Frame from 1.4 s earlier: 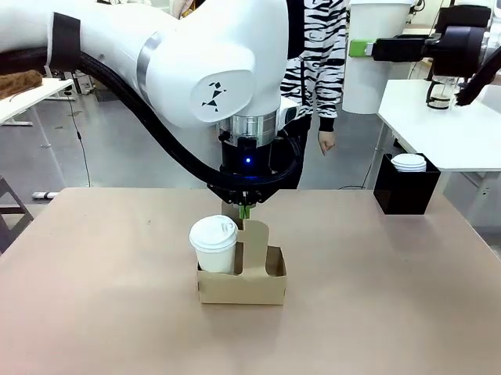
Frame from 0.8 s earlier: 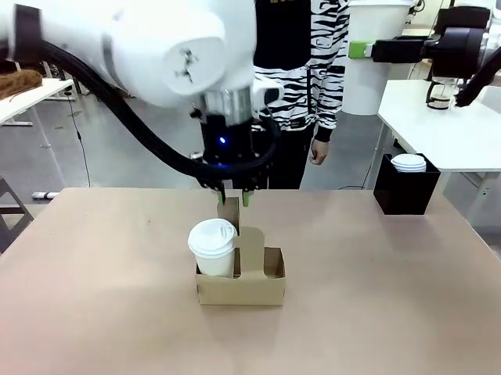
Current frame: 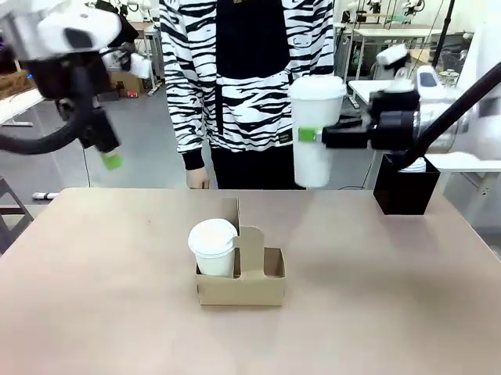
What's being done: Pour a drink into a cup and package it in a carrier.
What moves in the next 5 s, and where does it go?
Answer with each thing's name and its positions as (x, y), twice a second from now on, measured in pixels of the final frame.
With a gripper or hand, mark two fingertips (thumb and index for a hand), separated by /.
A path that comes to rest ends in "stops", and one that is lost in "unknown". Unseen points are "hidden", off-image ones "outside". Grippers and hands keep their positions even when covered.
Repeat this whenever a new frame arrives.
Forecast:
white lidded paper cup: (315, 130) (302, 151) (288, 171) (274, 196) (265, 214) (264, 228) (264, 241) (264, 248) (268, 251) stops
hand on the left: (206, 189)/(200, 195) (218, 188)/(211, 194) (229, 188)/(223, 193) (235, 187)/(229, 192) (235, 186)/(229, 191) (235, 186)/(229, 190) (235, 187)/(229, 191) (234, 188)/(227, 192) (231, 188)/(225, 193) stops
robot's left gripper: (112, 167)/(92, 146) (100, 191)/(86, 165) (101, 197)/(90, 172) (91, 217)/(95, 188) (100, 232)/(108, 203) (98, 230)/(105, 200) stops
robot's right gripper: (299, 130)/(297, 139) (289, 151)/(290, 164) (281, 160)/(283, 174) (255, 191)/(262, 209) (250, 208)/(259, 227) (247, 220)/(258, 237) (249, 239)/(261, 255) (250, 245)/(265, 263) (264, 231)/(283, 254) (299, 213)/(312, 235) (395, 187)/(385, 197)

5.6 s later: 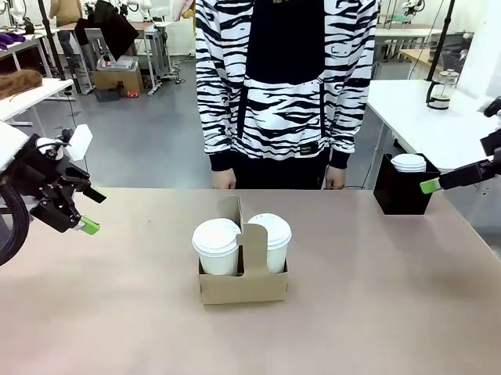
brown cardboard cup carrier: (243, 261) (243, 261) (243, 261) (245, 243) (248, 224) (283, 191) (339, 148) (396, 105) (441, 97) (453, 100) (453, 100)
white lidded paper cup: (218, 254) (218, 254) (218, 254) (223, 235) (227, 217) (270, 184) (339, 141) (407, 98) (456, 95) (463, 96) (463, 96)
white lidded paper cup: (268, 251) (268, 251) (268, 251) (269, 231) (270, 212) (298, 179) (344, 137) (391, 95) (429, 95) (446, 97) (446, 97)
hand on the left: (233, 188)/(227, 193) (233, 187)/(226, 191) (250, 168)/(243, 172) (254, 168)/(248, 173) (258, 169)/(252, 173) (294, 146)/(290, 150) (351, 107)/(351, 110) (409, 69)/(412, 71) (459, 68)/(463, 70) (479, 73)/(483, 75) (402, 123)/(401, 126)
hand on the right: (327, 187)/(333, 190) (327, 187)/(333, 190) (330, 187)/(335, 190) (324, 178)/(329, 181) (318, 169)/(322, 173) outside outside outside outside outside outside

